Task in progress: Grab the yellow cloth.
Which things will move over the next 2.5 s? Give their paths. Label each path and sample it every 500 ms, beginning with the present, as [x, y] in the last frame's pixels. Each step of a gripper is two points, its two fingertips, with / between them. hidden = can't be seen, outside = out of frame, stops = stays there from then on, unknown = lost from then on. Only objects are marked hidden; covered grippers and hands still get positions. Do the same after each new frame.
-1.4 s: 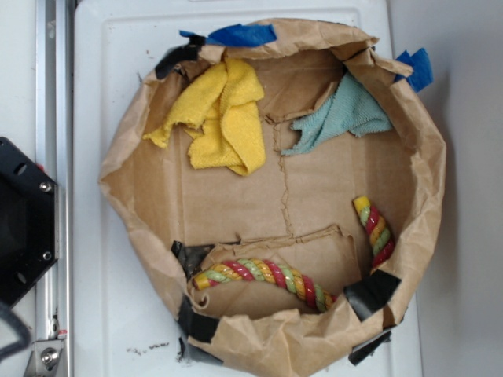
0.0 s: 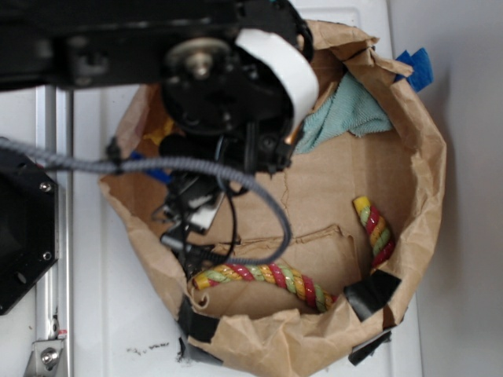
yellow cloth: [219, 118] [218, 118] [217, 117] [216, 114] [215, 108] [211, 108]
robot's right gripper: [250, 134]/[211, 215] [266, 122]/[237, 188] [226, 115]/[199, 175] [227, 117]/[210, 163] [224, 131]/[216, 158] [245, 173]/[238, 201]

